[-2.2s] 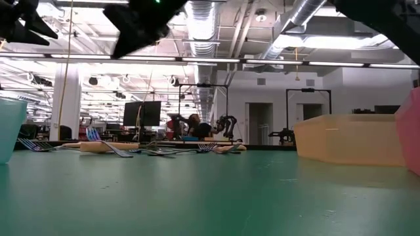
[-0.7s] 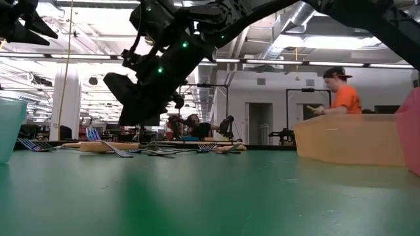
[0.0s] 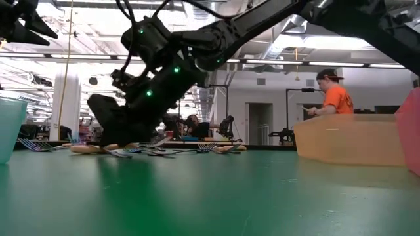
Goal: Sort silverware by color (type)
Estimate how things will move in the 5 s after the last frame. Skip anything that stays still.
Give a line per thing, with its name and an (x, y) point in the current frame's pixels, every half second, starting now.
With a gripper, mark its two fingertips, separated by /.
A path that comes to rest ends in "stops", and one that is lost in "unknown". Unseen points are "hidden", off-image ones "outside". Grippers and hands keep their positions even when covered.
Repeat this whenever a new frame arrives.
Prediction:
iridescent metal fork: (100, 147) (108, 147) (108, 147) (108, 147) (100, 147) (103, 121) hidden hidden (253, 21) (285, 57) (325, 102)
wooden-handled fork: (115, 148) (119, 148) (119, 148) (119, 148) (118, 149) (127, 149) stops
robot's right gripper: (108, 151)/(125, 149) (107, 132)/(124, 131) (100, 134)/(117, 133) (106, 164)/(122, 160) (110, 161)/(112, 160) (111, 122)/(113, 122) (121, 26)/(123, 27) outside (246, 12)/(245, 13) (302, 67)/(302, 67) (333, 101)/(334, 101)

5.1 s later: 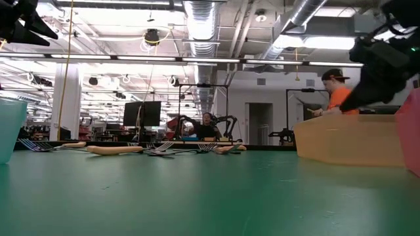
iridescent metal fork: (333, 111) (360, 125) hidden hidden hidden hidden hidden hidden hidden hidden hidden
pink plastic container: (409, 131) (409, 131) (410, 121) (411, 110) (411, 102) (411, 99) (411, 98) (409, 108) (405, 125) (403, 135) (403, 135)
robot's right gripper: (339, 108)/(339, 109) (361, 125)/(361, 126) (372, 149)/(372, 149) (380, 159)/(380, 159) (391, 165)/(392, 165) (394, 160)/(395, 160) (393, 159)/(395, 158) (392, 159)/(394, 158) (385, 148)/(387, 147) (377, 132)/(378, 132) (331, 56)/(330, 61)

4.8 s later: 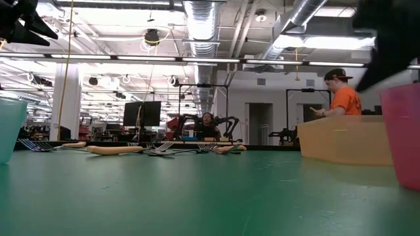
wooden-handled fork: (220, 149) (220, 149) (220, 149) (220, 149) (220, 149) (220, 149) (220, 149) (220, 149) (220, 149) (219, 149) (211, 149)
wooden-handled fork: (224, 147) (224, 147) (224, 147) (224, 147) (224, 147) (224, 147) (224, 147) (224, 147) (222, 147) (218, 147) (214, 147)
robot's right gripper: (355, 89)/(354, 91) (299, 37)/(299, 43) (242, 47)/(245, 51) (217, 84)/(222, 84) (220, 118)/(230, 119) (225, 133)/(236, 132) (223, 144)/(234, 143) (224, 149)/(235, 148) (230, 151)/(232, 151) (226, 152)/(227, 152) (215, 148)/(215, 148)

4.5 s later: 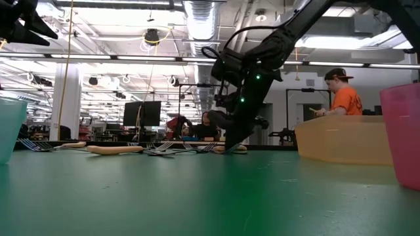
dark-handled fork: (178, 152) (172, 152) (167, 153) (167, 153) (167, 153) (167, 153) (167, 153) (165, 153) (162, 153) stops
wooden-handled fork: (219, 149) (211, 149) (207, 149) (207, 149) (207, 149) (207, 149) (207, 149) (206, 148) (200, 147) stops
silver metal fork: (232, 149) (223, 150) (217, 150) stops
robot's right gripper: (226, 152)/(227, 152) (215, 148)/(215, 148) (200, 130)/(201, 130) (215, 137)/(223, 136) (209, 135)/(218, 134) (208, 138)/(218, 137) (212, 144)/(222, 142) (209, 142)/(219, 141) (205, 152)/(215, 150) (215, 160)/(217, 159) (216, 157)/(217, 157)

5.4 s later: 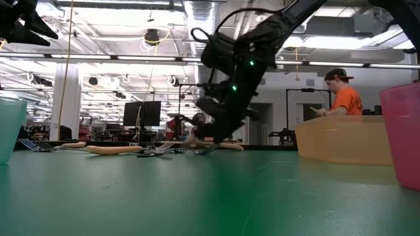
dark-handled fork: (161, 153) (161, 153) (156, 154) (150, 154) (146, 154) stops
wooden-handled fork: (200, 142) (219, 149) (219, 149) (219, 149) (219, 149) (219, 134) (220, 92) (240, 51) (272, 18) hidden hidden
silver metal fork: (207, 149) (205, 150) (201, 150) (196, 151) (192, 151) stops
robot's right gripper: (214, 142)/(214, 142) (210, 122)/(210, 122) (211, 131)/(218, 130) (215, 156)/(221, 152) (220, 157)/(221, 157) (217, 137)/(217, 137) (212, 97)/(212, 97) (232, 45)/(232, 45) (310, 17)/(311, 17) outside outside

